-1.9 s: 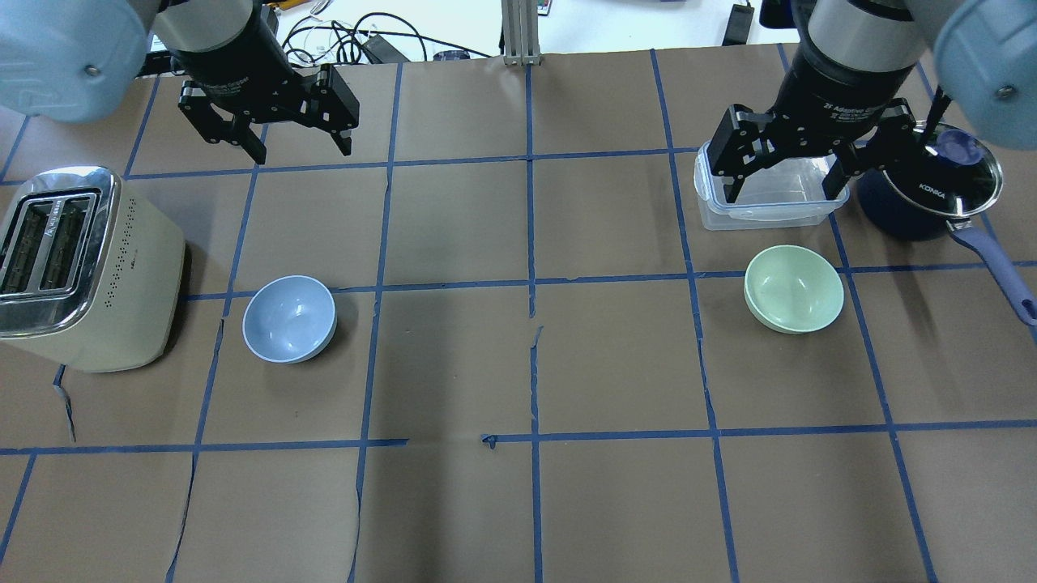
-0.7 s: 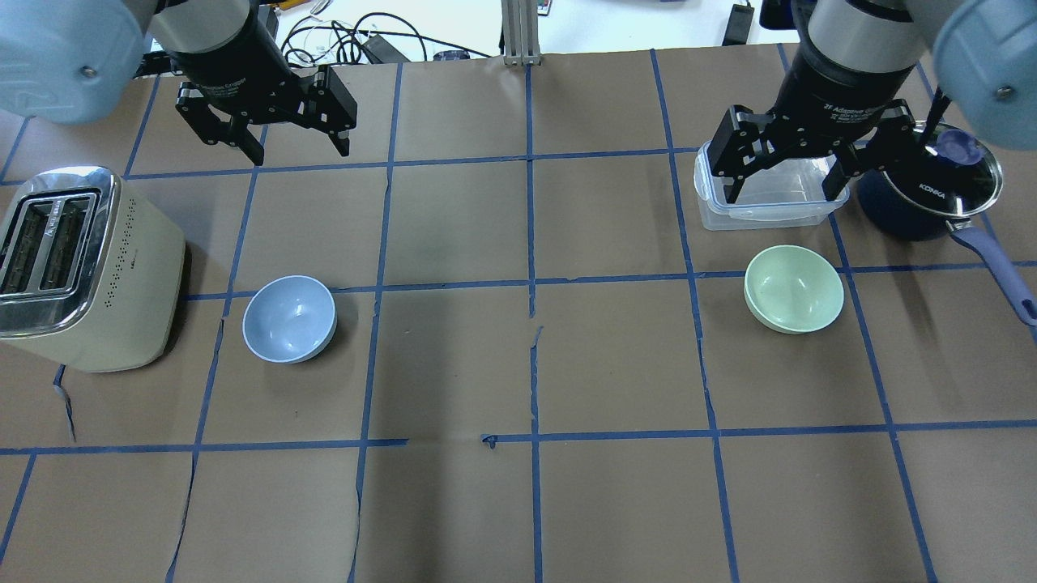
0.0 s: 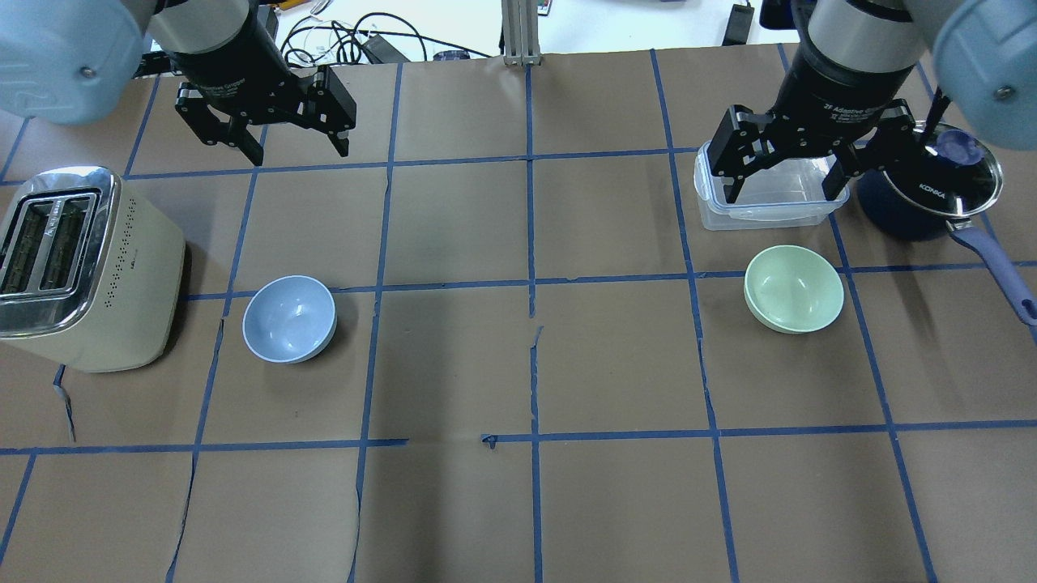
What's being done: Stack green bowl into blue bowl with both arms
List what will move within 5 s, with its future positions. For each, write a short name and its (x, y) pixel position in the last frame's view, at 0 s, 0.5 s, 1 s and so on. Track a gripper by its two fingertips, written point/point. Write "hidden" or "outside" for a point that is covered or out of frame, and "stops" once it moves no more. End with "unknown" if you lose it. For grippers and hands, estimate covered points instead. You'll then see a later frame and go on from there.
blue bowl: (290, 319) (290, 319) (290, 319) (290, 319) (290, 319) (290, 319) (290, 319) (290, 319) (290, 316) (305, 298) (357, 256)
robot's left gripper: (261, 161)/(340, 153) (258, 161)/(337, 153) (258, 164)/(337, 157) (254, 161)/(333, 155) (250, 165)/(329, 160) (259, 218)/(334, 215) (295, 295)/(357, 297) (308, 324)/(362, 328) (331, 323)/(341, 324) (345, 302)/(348, 302) (398, 262)/(401, 262)
robot's right gripper: (731, 197)/(821, 194) (732, 194)/(822, 191) (732, 193)/(822, 191) (732, 196)/(821, 194) (736, 199)/(825, 197) (752, 207)/(837, 208) (763, 211)/(838, 211) (742, 243)/(808, 240) (730, 262)/(791, 257) (730, 270)/(789, 267) (731, 275)/(786, 272)

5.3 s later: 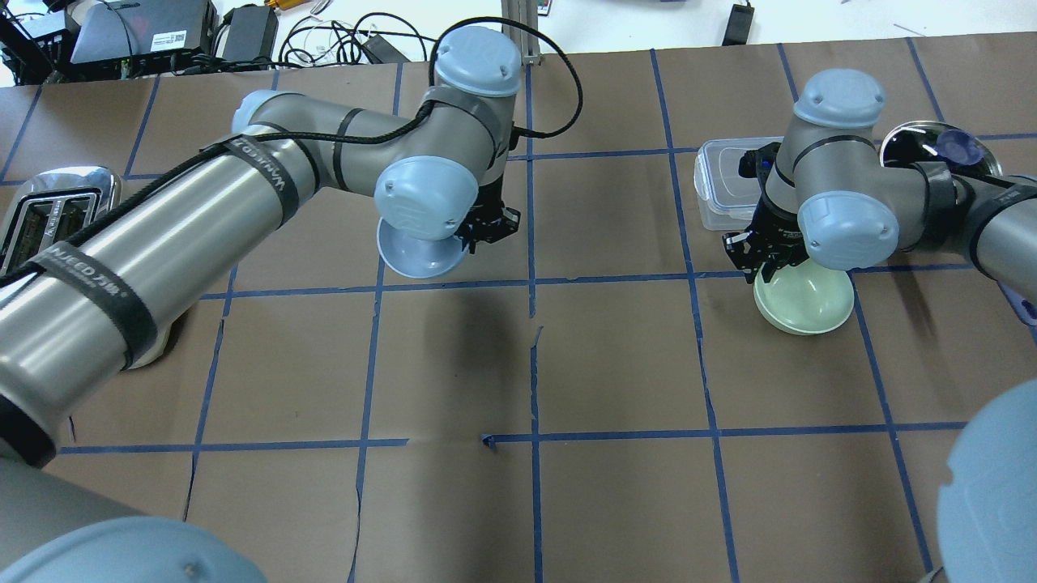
blue bowl: (423, 240) (469, 251) (514, 262) (531, 263) stops
green bowl: (804, 291) (811, 273) (818, 255) (823, 244) (815, 219) (769, 193) (677, 199) (584, 217) (545, 220) (540, 235) (537, 251)
robot's left gripper: (464, 245)/(467, 246) (537, 253)/(540, 253) (564, 269)/(567, 269) (548, 254)/(581, 259) (464, 209)/(530, 211) (381, 181)/(458, 176) (291, 190)/(369, 181) (259, 193)/(338, 183) stops
robot's right gripper: (745, 277)/(769, 276) (759, 268)/(762, 267) (767, 253)/(770, 253) (772, 245)/(774, 245) (771, 221)/(774, 220) (720, 188)/(723, 188) (623, 200)/(626, 200) (538, 212)/(541, 212) (499, 216)/(502, 216) (499, 225)/(502, 225) (498, 228)/(503, 229)

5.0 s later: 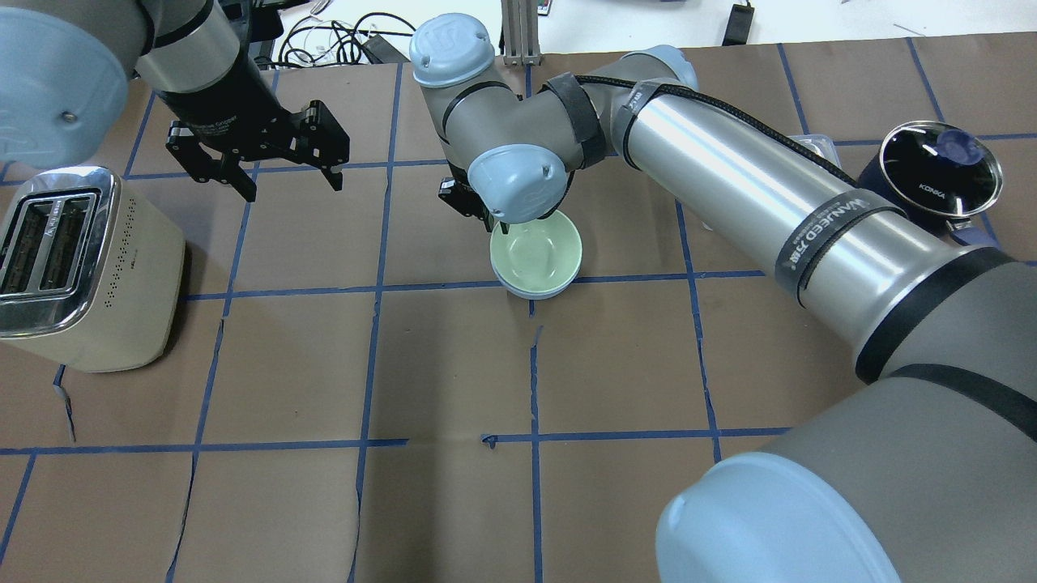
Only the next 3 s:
robot's right gripper: (496, 228)/(505, 228) (481, 207)/(532, 213) (550, 153)/(613, 160) (657, 127)/(730, 128) (711, 157)/(794, 152) (717, 170)/(801, 172) (735, 173)/(821, 176)

